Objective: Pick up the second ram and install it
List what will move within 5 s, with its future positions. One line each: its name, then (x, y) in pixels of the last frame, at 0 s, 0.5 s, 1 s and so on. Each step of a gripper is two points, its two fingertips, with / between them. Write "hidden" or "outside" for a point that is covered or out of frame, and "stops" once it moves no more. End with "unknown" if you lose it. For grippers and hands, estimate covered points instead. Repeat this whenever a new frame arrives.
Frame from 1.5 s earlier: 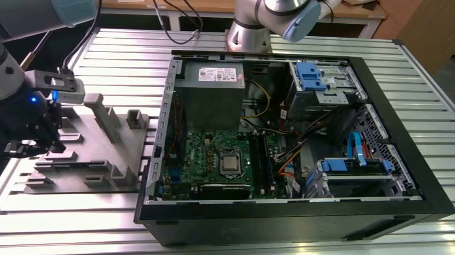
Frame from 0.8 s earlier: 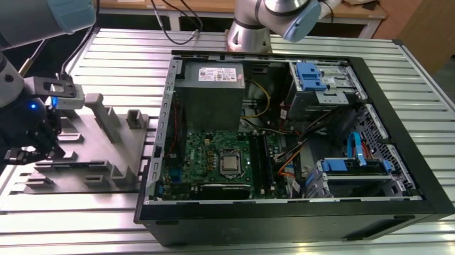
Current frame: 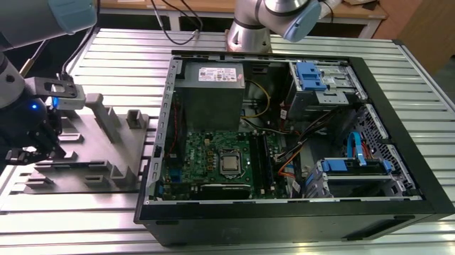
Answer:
gripper: (62, 156)/(62, 156) (64, 157)/(64, 157) (66, 158)/(66, 158) (66, 158)/(66, 158) (66, 160)/(66, 160) (67, 161)/(67, 161) (67, 161)/(67, 161) (67, 161)/(67, 161) (68, 157)/(65, 165) stops

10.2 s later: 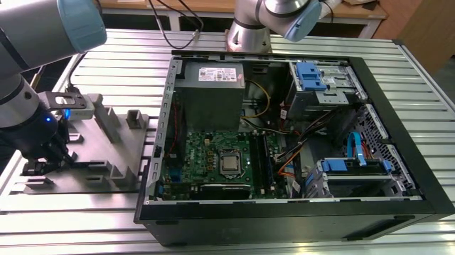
dark RAM stick: (72, 166) (70, 164) (69, 164) (69, 164) (69, 164) (69, 163) (67, 161) (64, 157) (59, 152) (55, 146) (49, 141)
gripper: (70, 164)/(70, 164) (68, 163)/(68, 163) (67, 162)/(67, 162) (67, 162)/(67, 162) (67, 162)/(67, 162) (67, 161)/(67, 161) (65, 159)/(65, 159) (61, 155)/(61, 155) (56, 150)/(56, 150) (49, 144)/(49, 144) (44, 139)/(44, 139)

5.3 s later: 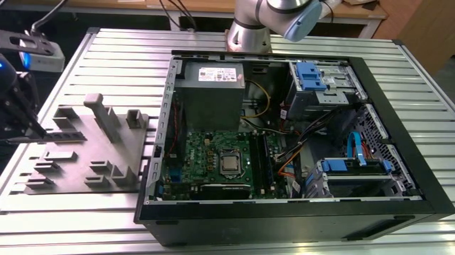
dark RAM stick: (46, 137) (40, 131) (34, 125) (28, 119) (23, 112) (19, 109) (15, 105) (12, 102) (16, 101) (24, 101) (36, 101)
gripper: (41, 135)/(41, 135) (34, 129)/(34, 129) (27, 122)/(27, 122) (20, 115)/(20, 115) (14, 109)/(14, 109) (9, 103)/(9, 103) (3, 98)/(3, 98) (3, 97)/(3, 97) (7, 97)/(7, 97) (17, 98)/(17, 98) (31, 98)/(31, 98)

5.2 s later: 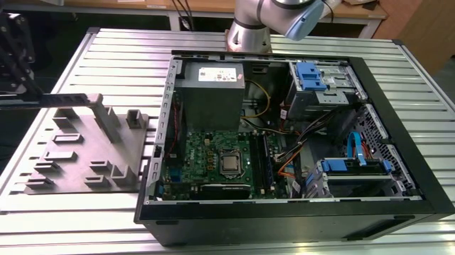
dark RAM stick: (41, 101) (56, 102) (71, 102) (85, 102) (99, 102) (113, 102) (128, 102) (143, 102) (158, 102) (173, 102) (188, 103)
gripper: (38, 98)/(38, 98) (54, 98)/(54, 98) (69, 98)/(69, 98) (83, 98)/(83, 98) (97, 98)/(97, 98) (111, 99)/(111, 99) (126, 99)/(126, 99) (142, 99)/(142, 99) (158, 99)/(158, 99) (173, 99)/(173, 99) (188, 100)/(188, 100)

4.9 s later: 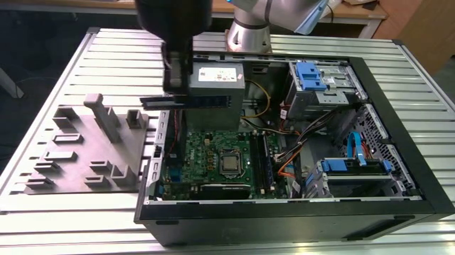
dark RAM stick: (186, 103) (198, 104) (210, 106) (223, 107) (232, 109) (242, 112) (246, 114) (247, 118) (247, 121) (247, 123) (246, 126)
gripper: (185, 100)/(185, 100) (199, 101)/(199, 101) (210, 102)/(210, 102) (222, 104)/(222, 104) (234, 106)/(234, 106) (244, 108)/(244, 108) (247, 112)/(247, 112) (247, 115)/(247, 115) (247, 119)/(247, 119) (247, 122)/(247, 122) (246, 124)/(246, 124)

